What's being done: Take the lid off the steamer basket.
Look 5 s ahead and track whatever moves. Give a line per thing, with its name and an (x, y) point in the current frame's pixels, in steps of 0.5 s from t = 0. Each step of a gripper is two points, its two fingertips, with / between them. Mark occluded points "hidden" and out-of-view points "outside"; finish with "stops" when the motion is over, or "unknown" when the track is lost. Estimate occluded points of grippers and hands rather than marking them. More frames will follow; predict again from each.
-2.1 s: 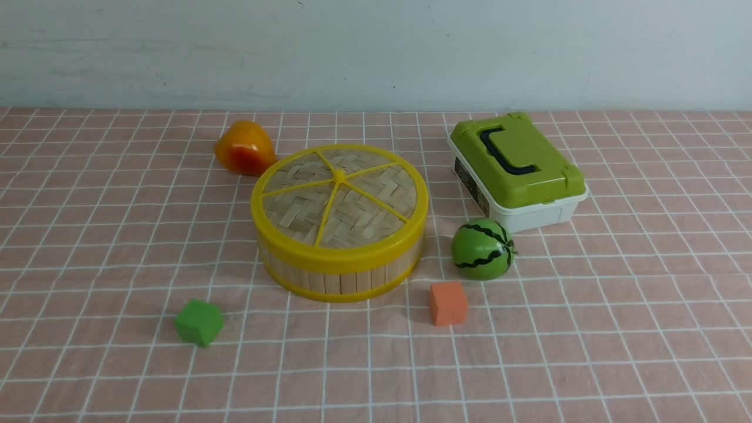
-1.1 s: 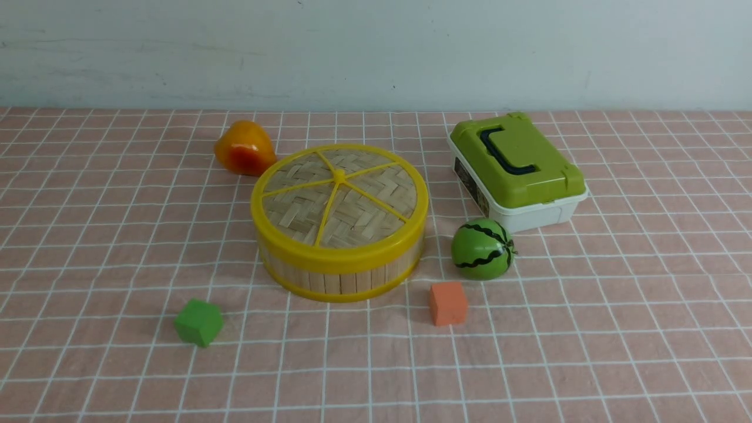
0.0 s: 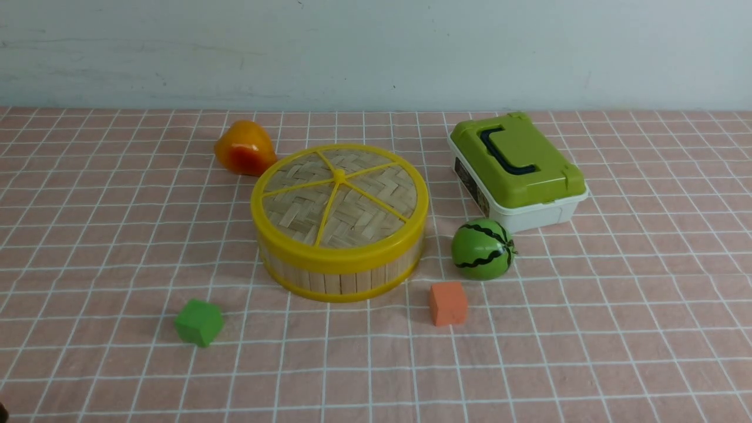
yellow-rimmed woven steamer lid: (340, 202) (340, 202) (340, 202) (340, 202) (340, 202) (340, 202) (340, 202) (340, 202) (341, 202) (290, 139) (193, 85)
robot's left gripper: outside/(4, 421) outside outside (121, 225)/(121, 225) (312, 155)/(318, 154) (341, 147)/(372, 152) (348, 162)/(368, 166) (348, 163)/(366, 167) (346, 172)/(366, 176) (344, 114)/(354, 115) outside

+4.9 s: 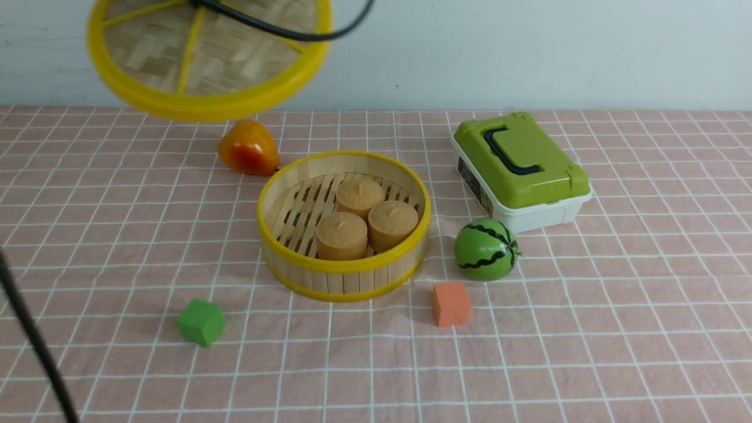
yellow-rimmed woven steamer lid: (209, 39) (149, 211) (167, 230) stops
robot's left gripper: outside (146, 172)/(156, 171) (171, 204)/(184, 201) (132, 85)/(143, 82) outside outside (40, 395)/(40, 395) outside outside stops

